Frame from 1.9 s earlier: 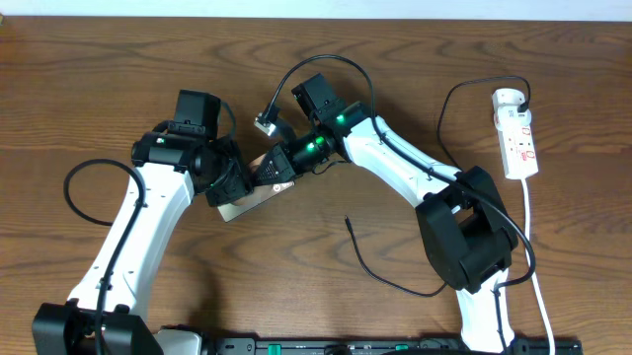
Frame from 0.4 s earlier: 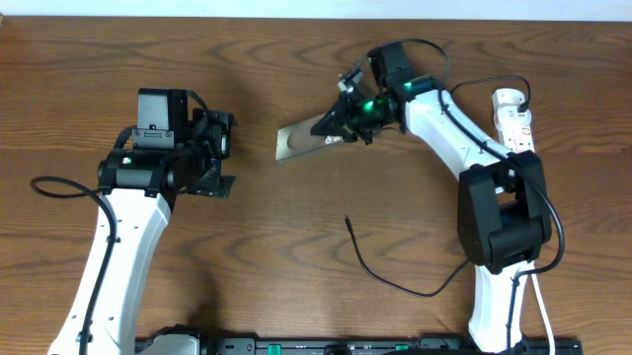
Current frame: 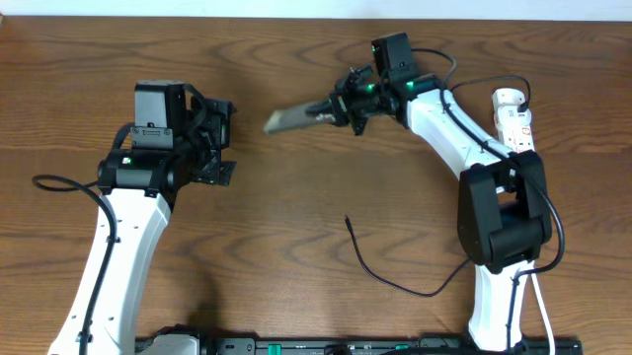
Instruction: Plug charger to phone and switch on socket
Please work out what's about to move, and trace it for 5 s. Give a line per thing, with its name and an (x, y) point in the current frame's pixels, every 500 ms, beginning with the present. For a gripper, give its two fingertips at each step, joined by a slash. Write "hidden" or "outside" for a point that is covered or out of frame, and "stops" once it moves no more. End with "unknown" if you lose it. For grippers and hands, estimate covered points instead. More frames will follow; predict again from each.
Galaxy smartphone: (301, 116) (271, 111) (264, 106) (257, 108) stops
robot's left gripper: (234, 156)/(238, 106) (243, 144)/(247, 100) (257, 134)/(262, 86) (256, 135)/(254, 83) (253, 127)/(249, 90) (249, 125)/(244, 91) (248, 118)/(245, 96) (246, 108)/(244, 100) stops
robot's right gripper: (306, 111)/(306, 111) (271, 110)/(271, 110) (266, 104)/(267, 105) (250, 110)/(251, 111) (247, 110)/(247, 111) (255, 105)/(256, 106) stops

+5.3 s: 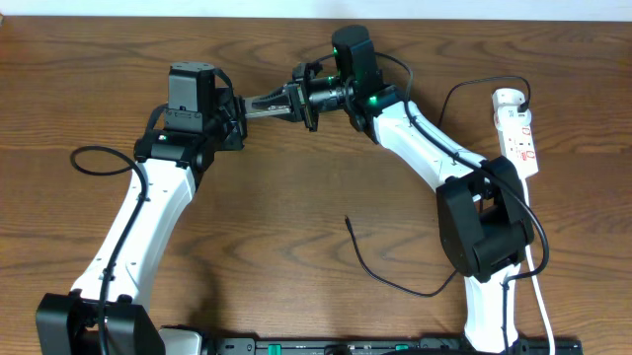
Galaxy smartphone: (253, 108) (251, 112) (251, 114) (252, 118) (254, 117) (262, 107) (261, 106) (254, 112) (256, 121) (261, 130) (266, 139)
robot's left gripper: (245, 109)/(244, 100) (243, 103)/(243, 101) (243, 105)/(243, 103) (243, 109)/(243, 107) (246, 108)/(246, 106) (248, 95)/(248, 93) (266, 81)/(267, 80) (266, 89)/(266, 88) (276, 106)/(277, 105) (283, 129)/(283, 128) (281, 127)/(281, 127)
robot's right gripper: (255, 106)/(256, 108) (254, 105)/(256, 111) (252, 101)/(257, 116) (246, 86)/(261, 128) (252, 81)/(267, 123) (274, 69)/(286, 106) (290, 82)/(304, 103) (314, 122)/(347, 131) (366, 130)/(410, 126) (365, 169)/(403, 159) (349, 213)/(384, 203)

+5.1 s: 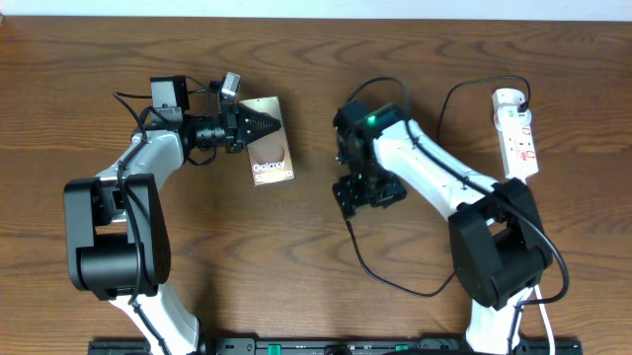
Galaxy smartphone: (267, 141) (267, 141) (267, 141) (267, 141) (267, 141) (267, 141) (267, 141) (251, 137) (236, 115) (226, 87) (225, 72)
black charger cable: (480, 207) (480, 207) (480, 207) (480, 207) (480, 207) (480, 207) (480, 207) (474, 208) (447, 207) (421, 203) (414, 197)
robot's left gripper: (280, 127)/(281, 127) (280, 127)/(281, 127) (280, 127)/(281, 127) (280, 127)/(281, 127) (280, 127)/(281, 127) (280, 127)/(281, 127) (280, 127)/(281, 127) (264, 122)/(264, 122) (249, 108)/(249, 107) (237, 63)/(237, 63) (233, 52)/(233, 51)
robot's right gripper: (345, 220)/(380, 209) (339, 238)/(370, 229) (345, 241)/(367, 235) (342, 239)/(362, 233) (345, 234)/(357, 230) (352, 230)/(353, 230) (352, 231)/(352, 231) (328, 217)/(328, 217) (294, 191)/(294, 191) (274, 159)/(274, 159) (269, 148)/(269, 148)

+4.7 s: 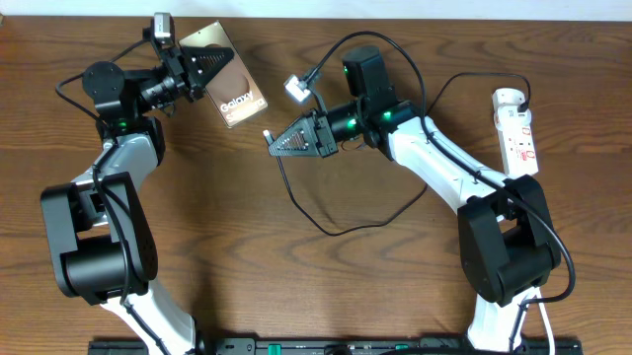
Galaxy smartphone: (223, 75) (226, 70) (237, 73) stops
robot's left gripper: (234, 56)/(234, 55) (240, 51)/(240, 51) (249, 55)/(249, 54) (250, 57)/(250, 57) stops

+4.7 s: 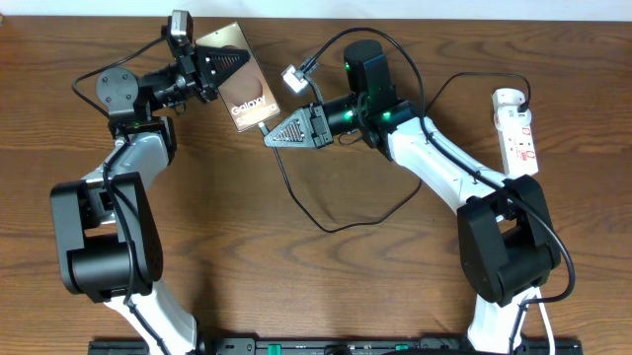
Galaxy smartphone: (238, 77) (237, 76) (237, 75) (239, 75) (239, 76) (246, 84) (240, 88) (217, 92) (202, 127) (193, 152) (193, 163)
black charger cable: (412, 195) (412, 195) (412, 194) (412, 194) (411, 195) (410, 196) (405, 196) (398, 195) (399, 197) (401, 199) (404, 200)
robot's left gripper: (252, 60)/(252, 60) (252, 59)/(252, 59) (253, 59)/(253, 58) (255, 59)/(255, 59) (254, 57)/(254, 57) (254, 57)/(254, 57) (262, 74)/(262, 73) (222, 70)/(222, 70) (188, 97)/(188, 96) (192, 152)/(193, 151) (193, 166)/(194, 165)
robot's right gripper: (267, 140)/(267, 140) (267, 140)/(267, 140) (265, 137)/(265, 137) (265, 137)/(265, 137) (265, 134)/(265, 134) (265, 132)/(265, 132) (265, 115)/(274, 114) stops

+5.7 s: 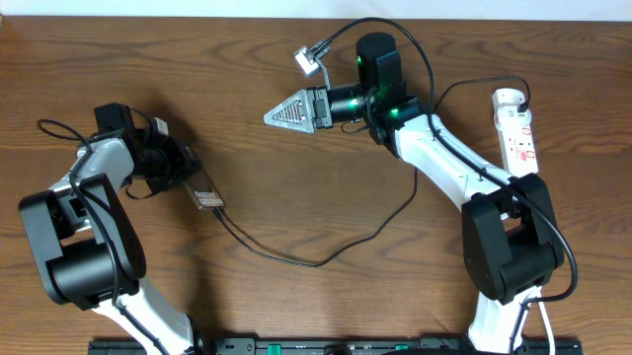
Galaxy smartphone: (194, 177) (204, 176) (215, 173) stops
robot's left gripper: (196, 167)/(197, 166) (192, 171)/(200, 165) (192, 176)/(203, 168) (183, 171)/(205, 153) (164, 133)/(201, 122) (166, 142)/(205, 133) (170, 141)/(205, 129) (170, 143)/(207, 133) stops
robot's right gripper: (266, 119)/(274, 117) (266, 119)/(274, 117) (266, 119)/(274, 117) (267, 122)/(275, 121) (305, 126)/(329, 139) (475, 44)/(527, 60) (599, 79)/outside (544, 104)/(562, 118) (505, 110)/(535, 117) (510, 111)/(544, 121) (506, 110)/(539, 120)

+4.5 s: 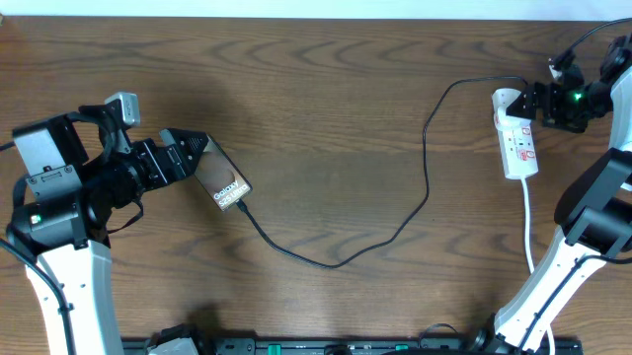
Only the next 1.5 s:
robot's right gripper: (510, 111)/(544, 121) (506, 110)/(539, 120) (504, 110)/(538, 121) (494, 116)/(528, 127)

